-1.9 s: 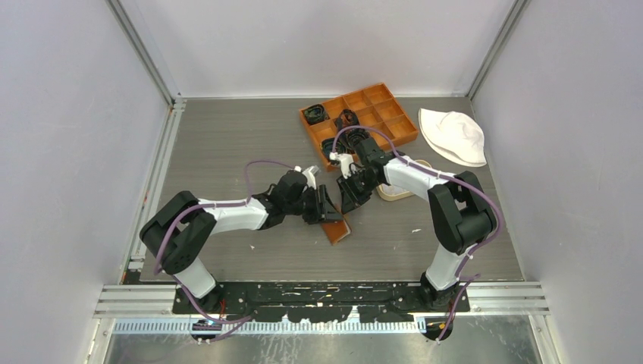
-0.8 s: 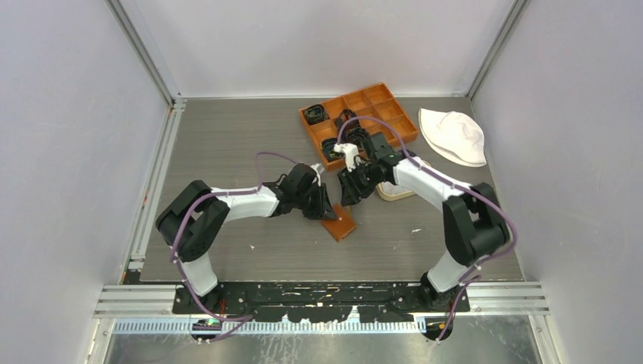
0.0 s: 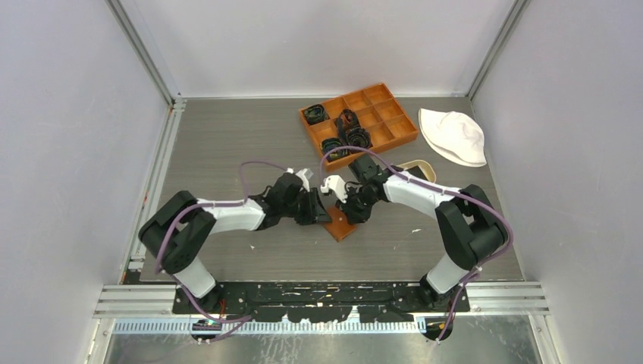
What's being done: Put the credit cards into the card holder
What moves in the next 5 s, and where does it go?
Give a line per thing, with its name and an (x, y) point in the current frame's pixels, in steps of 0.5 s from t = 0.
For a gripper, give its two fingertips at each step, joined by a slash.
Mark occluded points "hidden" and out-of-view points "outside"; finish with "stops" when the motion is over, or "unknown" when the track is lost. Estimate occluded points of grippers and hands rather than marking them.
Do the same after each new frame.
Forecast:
robot's left gripper: (325, 220)/(331, 219) (314, 215)/(323, 214) (322, 222)/(326, 221) (307, 216)/(314, 216) (290, 213)/(305, 218) (299, 227)/(311, 229) (314, 228)/(323, 230) (307, 219)/(320, 223) (312, 226)/(323, 228) (320, 223)/(330, 224) (324, 222)/(332, 223)
robot's right gripper: (350, 223)/(350, 220) (349, 224)/(349, 221) (349, 227)/(349, 222) (353, 220)/(352, 205) (352, 227)/(346, 198) (356, 223)/(357, 195) (356, 218)/(359, 192) (356, 212)/(362, 186) (351, 211)/(357, 190) (343, 221)/(346, 205) (344, 214)/(346, 206)

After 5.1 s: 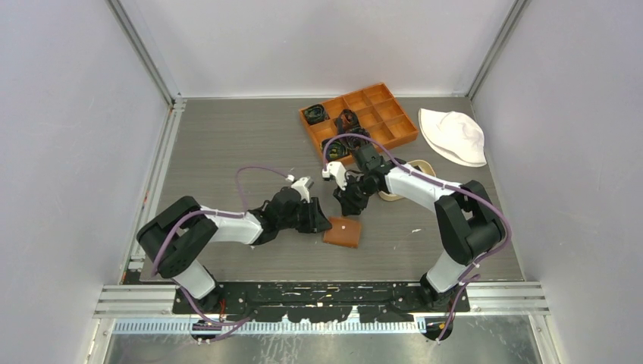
robot's left gripper: (324, 225)/(331, 225) (328, 225)/(329, 225) (328, 225)/(329, 224) (327, 224)/(329, 224) (327, 216)/(328, 216) (336, 228)/(336, 228) stops
robot's right gripper: (343, 214)/(345, 207) (344, 210)/(344, 209) (344, 211)/(344, 210) (347, 214)/(347, 214) (348, 216)/(348, 216) (347, 217)/(347, 217) (346, 222)/(346, 221) (343, 223)/(343, 222) (347, 230)/(347, 230) stops

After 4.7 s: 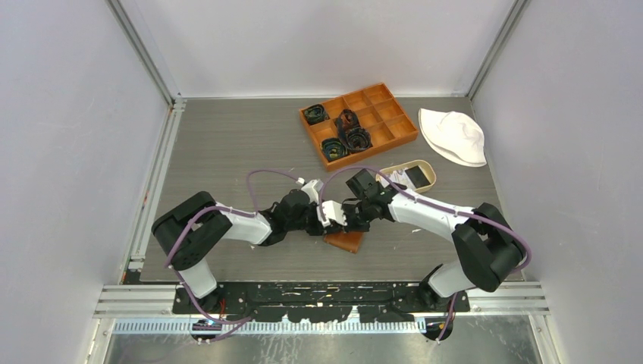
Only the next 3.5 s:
robot's left gripper: (339, 229)/(340, 229) (339, 229)/(340, 229) (338, 229)/(339, 229) (325, 218)/(329, 218) (286, 201)/(307, 210) (265, 198)/(283, 210) (256, 203)/(275, 217) unknown
robot's right gripper: (345, 231)/(345, 230) (347, 233)/(347, 232) (347, 234)/(347, 234) (361, 229)/(360, 204) (379, 175)/(406, 155) (396, 153)/(429, 146) (397, 153)/(429, 148) unknown

